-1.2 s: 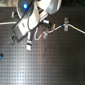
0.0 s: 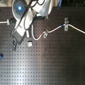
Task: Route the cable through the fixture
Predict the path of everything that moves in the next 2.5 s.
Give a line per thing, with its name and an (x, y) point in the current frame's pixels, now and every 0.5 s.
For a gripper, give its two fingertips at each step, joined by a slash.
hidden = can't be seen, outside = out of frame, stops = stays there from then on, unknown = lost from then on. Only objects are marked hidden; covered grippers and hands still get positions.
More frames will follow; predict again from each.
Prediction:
white cable with colored bands: (40, 38) (40, 36) (40, 35) (41, 35) (41, 33) (42, 33)
robot's right gripper: (31, 24)/(31, 23) (29, 23)/(29, 22) (27, 22)/(27, 21) (27, 22)/(27, 21) (25, 21)/(26, 20) (24, 21)/(24, 20)

